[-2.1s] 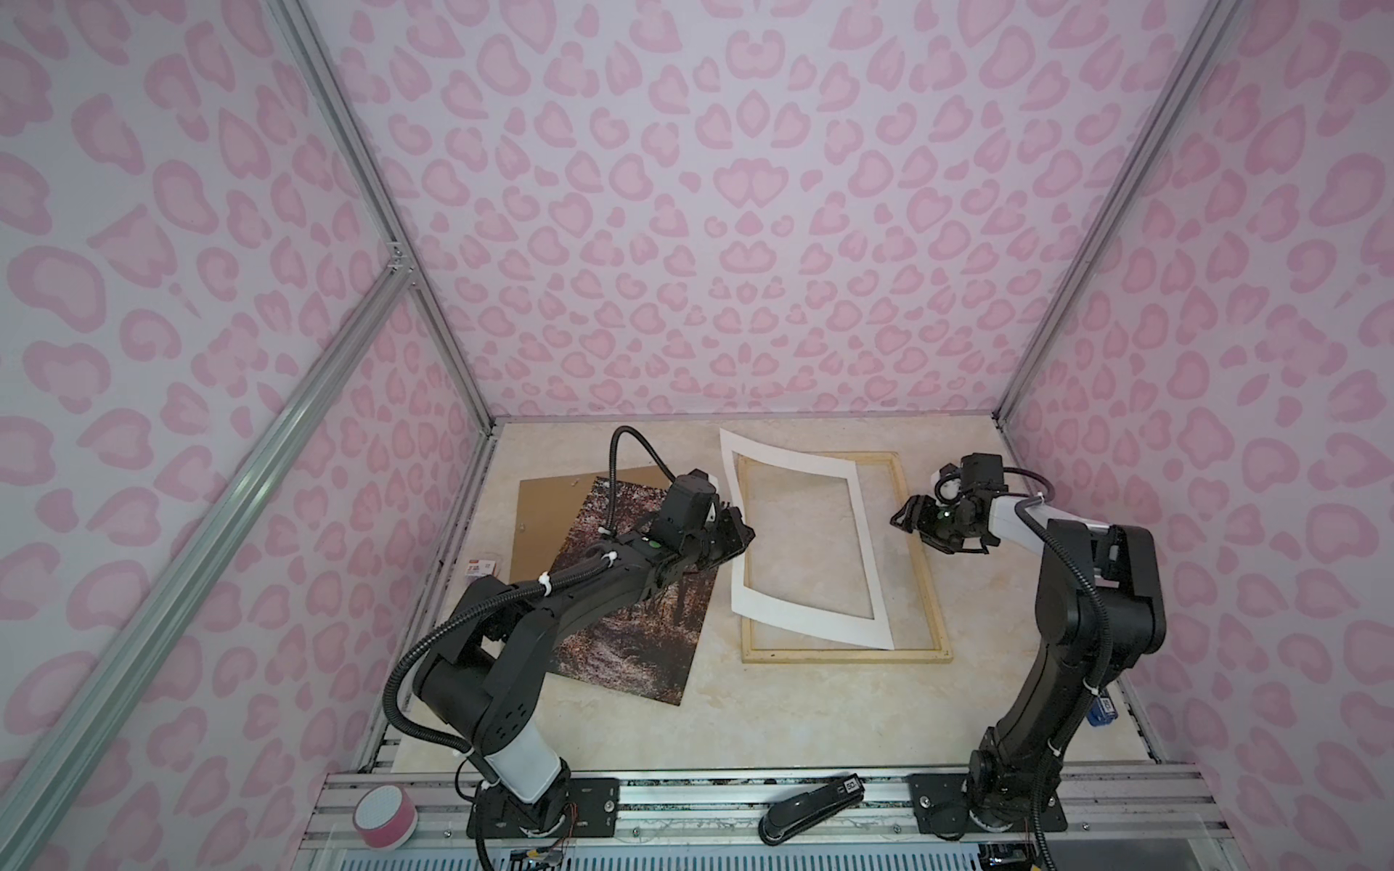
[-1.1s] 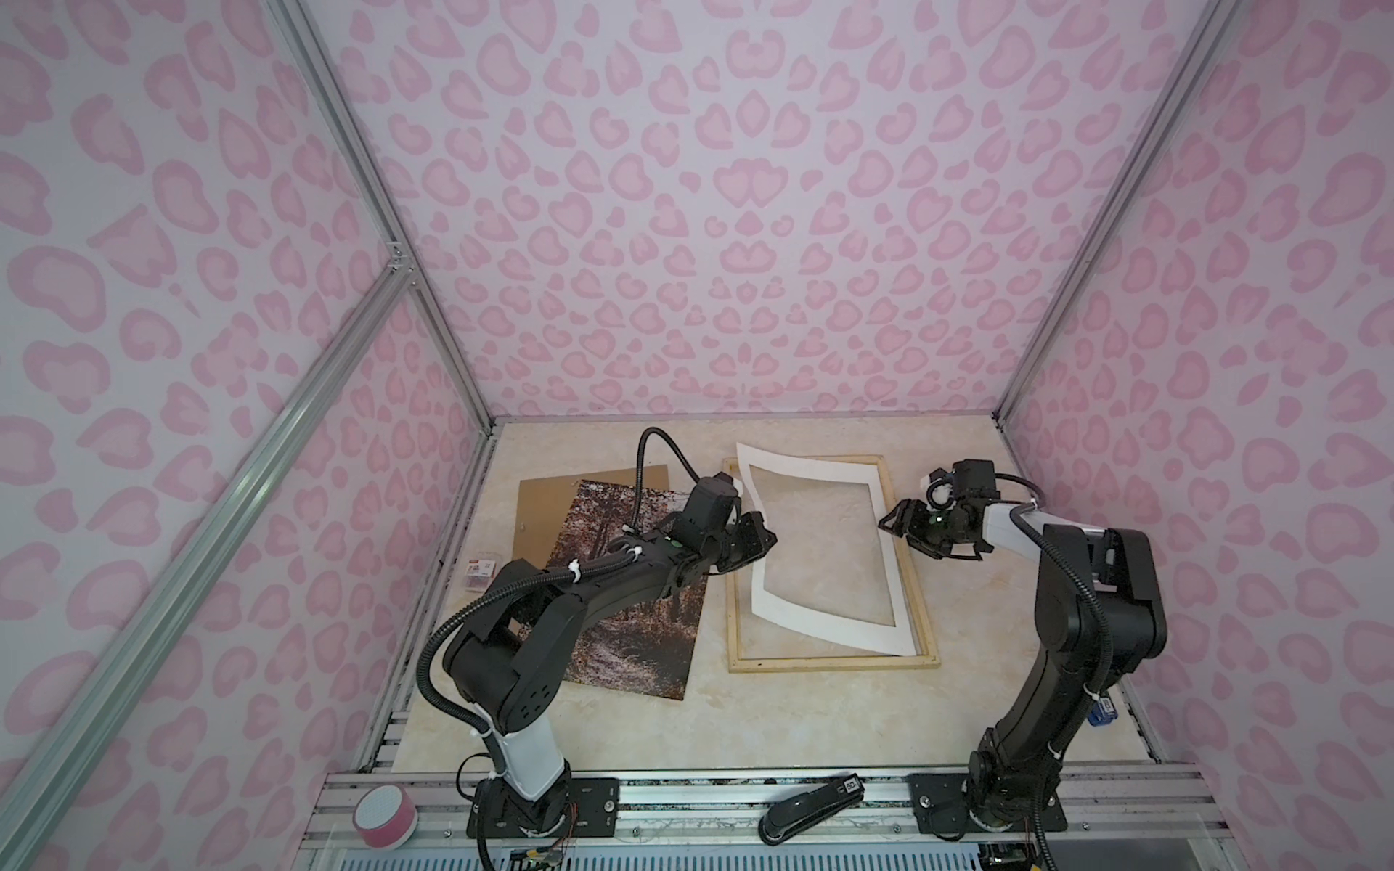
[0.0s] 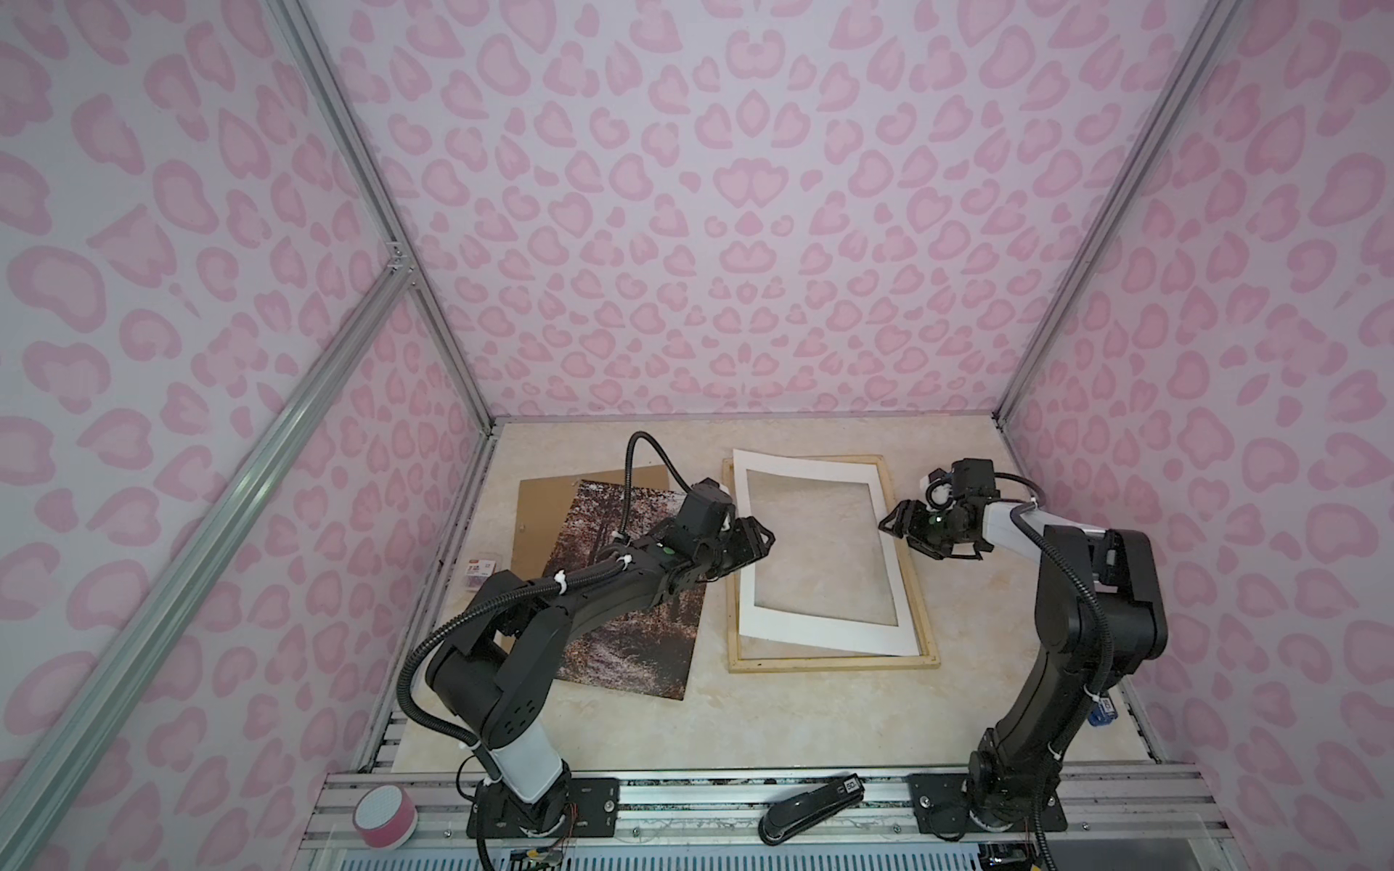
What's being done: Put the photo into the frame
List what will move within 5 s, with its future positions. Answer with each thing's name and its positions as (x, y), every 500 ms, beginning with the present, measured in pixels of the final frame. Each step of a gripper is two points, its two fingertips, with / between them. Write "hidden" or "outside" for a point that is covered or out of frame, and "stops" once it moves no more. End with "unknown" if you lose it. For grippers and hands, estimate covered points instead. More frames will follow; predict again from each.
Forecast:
robot's left gripper: (750, 550)/(774, 538) (751, 558)/(776, 546) (731, 561)/(759, 550) (707, 556)/(735, 546) (630, 567)/(658, 555) (615, 590)/(643, 578) (619, 590)/(646, 578) (624, 588)/(650, 575) stops
robot's right gripper: (880, 526)/(904, 540) (880, 527)/(904, 540) (882, 526)/(905, 540) (889, 525)/(910, 537) (826, 512)/(851, 517) (691, 557)/(716, 558) (692, 552)/(718, 553) (699, 545)/(725, 548) (688, 543)/(711, 548) (685, 539)/(704, 545) (683, 543)/(696, 548)

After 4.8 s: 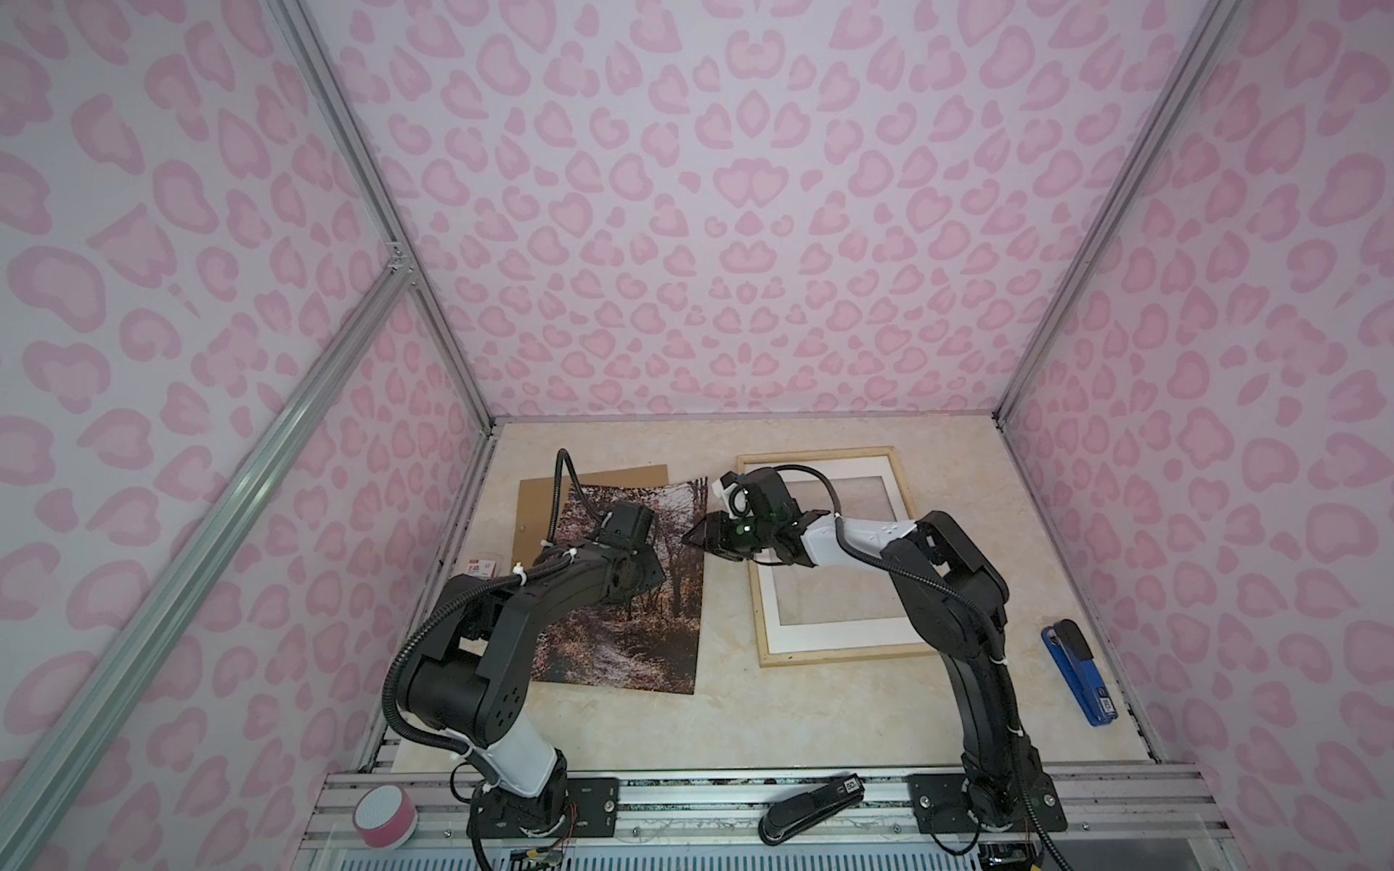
forest photo print: (623, 581) (622, 580) (621, 579) (621, 577) (632, 555) (644, 537) (648, 535) (651, 532) stops
robot's left gripper: (631, 585)/(657, 573) (633, 585)/(658, 573) (633, 585)/(658, 573) (635, 586)/(661, 574) (661, 553)/(693, 547) (685, 538)/(719, 537) (681, 539)/(708, 542) (685, 542)/(703, 543) stops
robot's right gripper: (683, 540)/(698, 545) (683, 544)/(691, 547) (685, 546)/(687, 547) (687, 546)/(687, 546) (689, 505)/(689, 505) (695, 496)/(695, 496) stops

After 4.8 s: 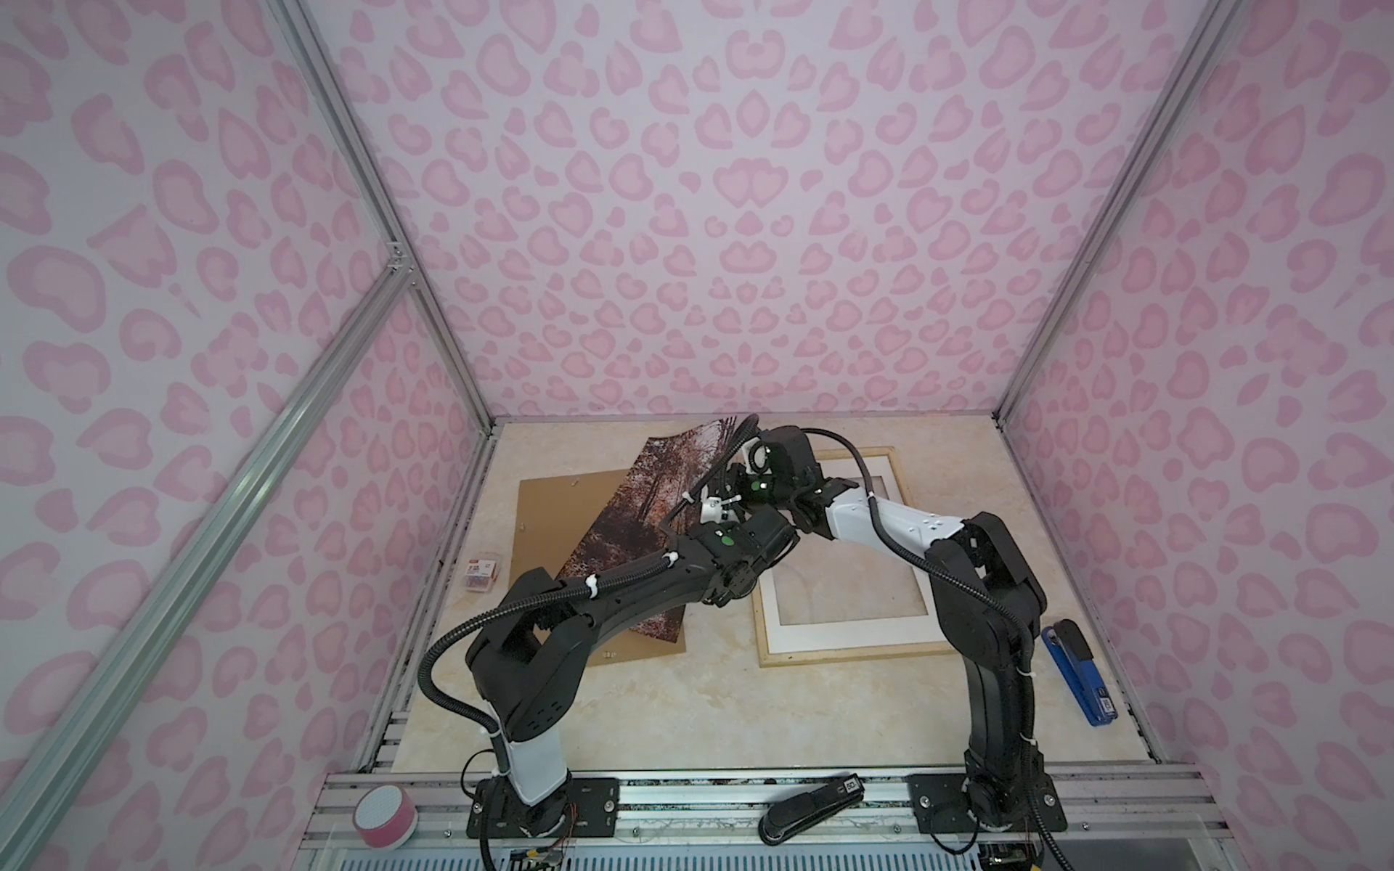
forest photo print: (658, 529) (663, 523) (680, 503) (714, 484) (740, 480) (765, 475) (837, 418) (794, 475) (790, 522) (791, 545) (791, 549)
robot's left gripper: (695, 541)/(695, 541) (694, 542)/(694, 542) (711, 527)/(711, 527) (740, 507)/(740, 507) (754, 500)/(754, 500) (784, 478)/(784, 479) (838, 419)/(838, 419) (763, 465)/(763, 465) (745, 511)/(745, 511) (724, 549)/(724, 549) (722, 553)/(722, 553)
robot's right gripper: (699, 491)/(699, 491) (708, 485)/(716, 490) (779, 468)/(791, 476) (853, 449)/(866, 461) (889, 451)/(903, 464) (909, 458)/(923, 471) (918, 479)/(933, 493) (919, 486)/(934, 500) (881, 495)/(899, 506) (838, 499)/(857, 507) (836, 502)/(856, 508)

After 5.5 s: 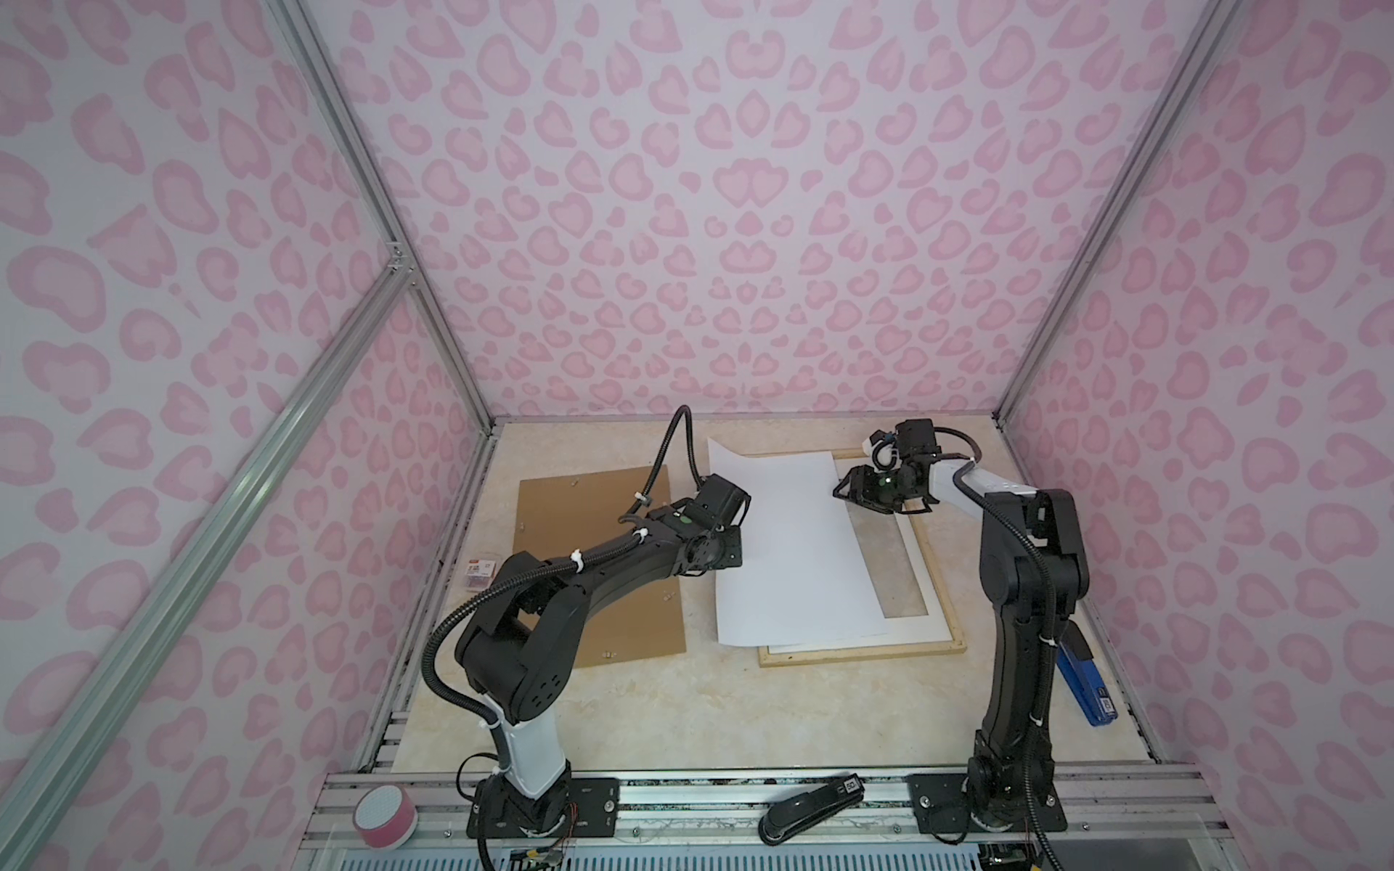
forest photo print: (791, 549) (791, 549) (791, 548) (793, 547) (795, 547) (801, 546) (818, 543) (830, 543) (839, 545) stops
robot's left gripper: (721, 551)/(721, 551) (721, 556)/(721, 556) (721, 557)/(721, 557) (721, 558)/(721, 558) (722, 558)/(722, 558) (725, 555)/(726, 555) (747, 545)/(747, 545) (759, 544)/(760, 544) (767, 549)/(767, 549) (773, 553)/(773, 553) (763, 553)/(780, 549)
robot's right gripper: (834, 494)/(854, 501) (826, 483)/(843, 491) (824, 483)/(837, 490) (831, 483)/(839, 488) (834, 487)/(837, 490) (838, 483)/(839, 483) (863, 484)/(863, 484) (881, 477)/(881, 477) stops

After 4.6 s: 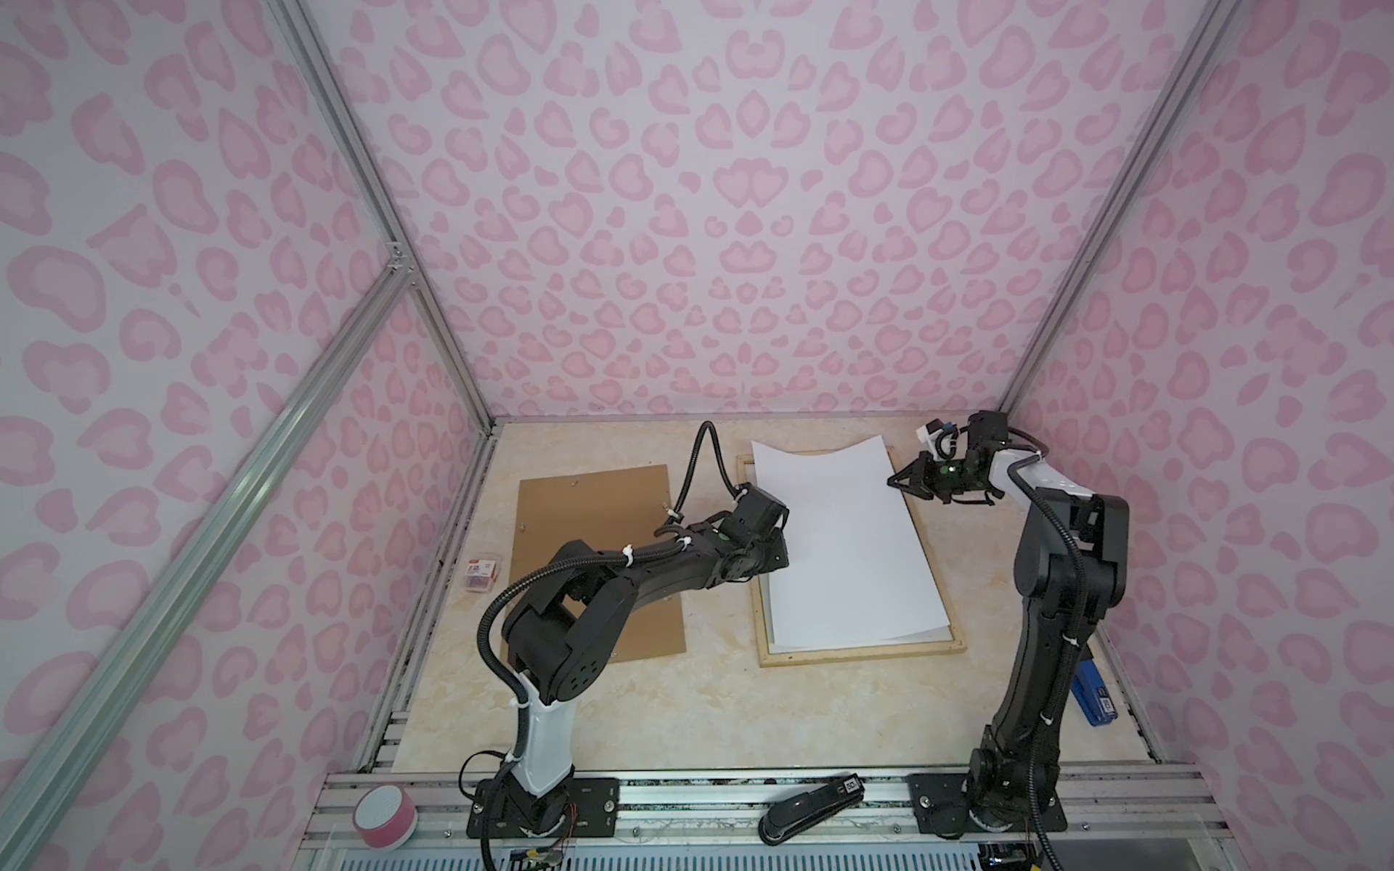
robot's left gripper: (773, 552)/(774, 552) (760, 553)/(781, 549) (738, 547)/(765, 541) (695, 542)/(722, 533) (692, 543)/(719, 535) (691, 543)/(719, 535) (690, 544)/(718, 536) (648, 553)/(675, 543) (553, 578)/(582, 560) (519, 591)/(548, 570) (523, 581)/(551, 560)
robot's right gripper: (889, 482)/(890, 482) (889, 484)/(889, 485) (889, 485)/(890, 485) (890, 482)/(891, 482) (890, 489)/(890, 489) (889, 488)/(895, 492) (903, 482)/(921, 488) (843, 498)/(863, 501) (728, 519)/(750, 516) (702, 524)/(722, 518) (685, 539)/(705, 534)

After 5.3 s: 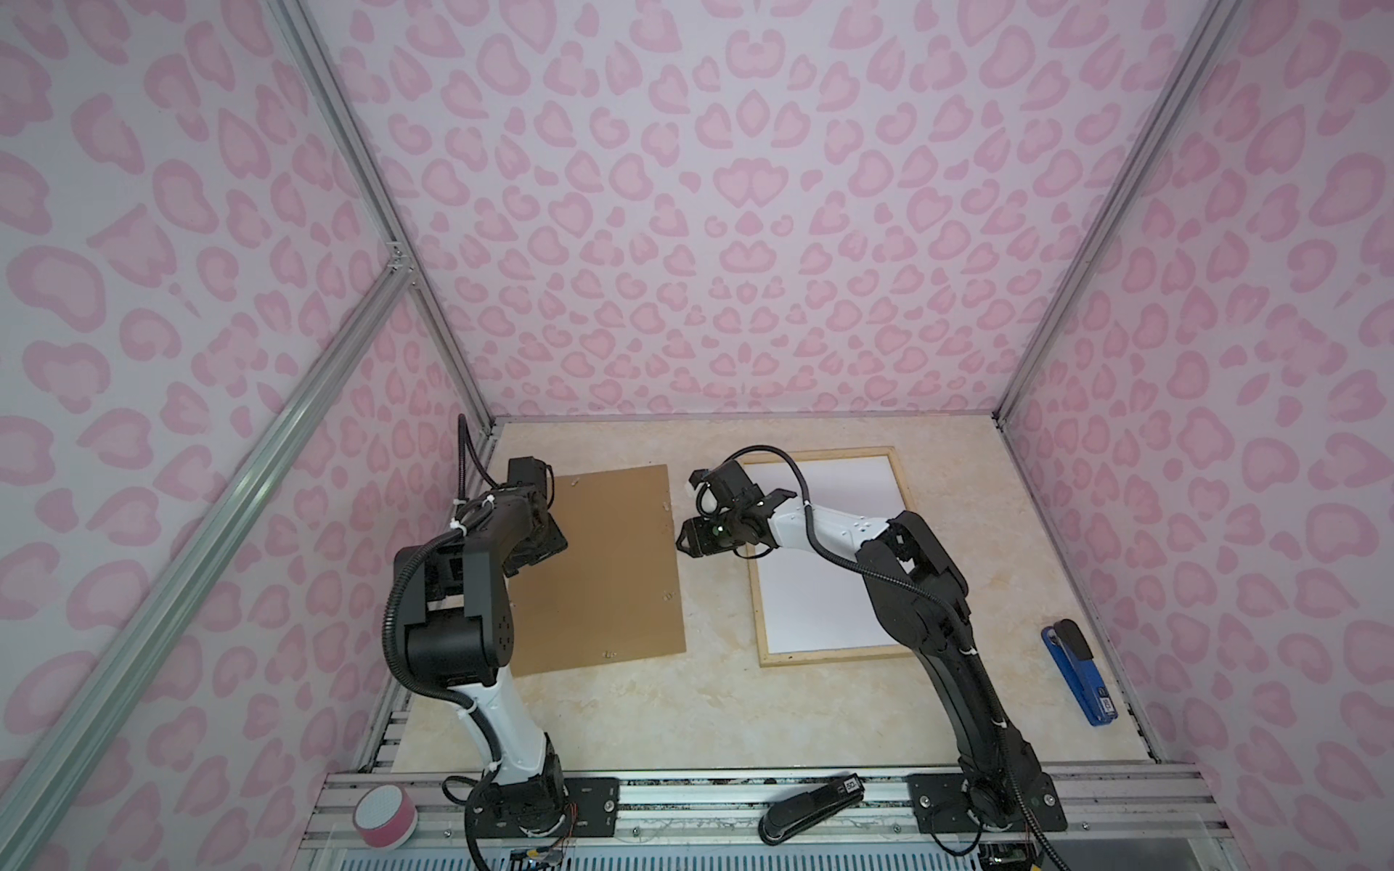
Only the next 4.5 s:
brown backing board: (595, 566) (595, 566) (595, 566) (596, 565) (605, 564) (616, 564) stops
robot's left gripper: (514, 566)/(546, 549) (513, 569)/(547, 559) (510, 566)/(543, 555) (510, 568)/(543, 556) (523, 564)/(558, 553) (548, 568)/(580, 558) (576, 563)/(606, 555) (610, 558)/(640, 550) (644, 548)/(671, 539) (629, 548)/(661, 537)
robot's right gripper: (678, 546)/(698, 541) (672, 555)/(693, 551) (671, 558)/(692, 554) (672, 562)/(694, 557) (683, 561)/(706, 556) (698, 551)/(721, 547) (727, 544)/(750, 540) (723, 548)/(746, 543) (717, 550)/(741, 546) (707, 555)/(728, 552)

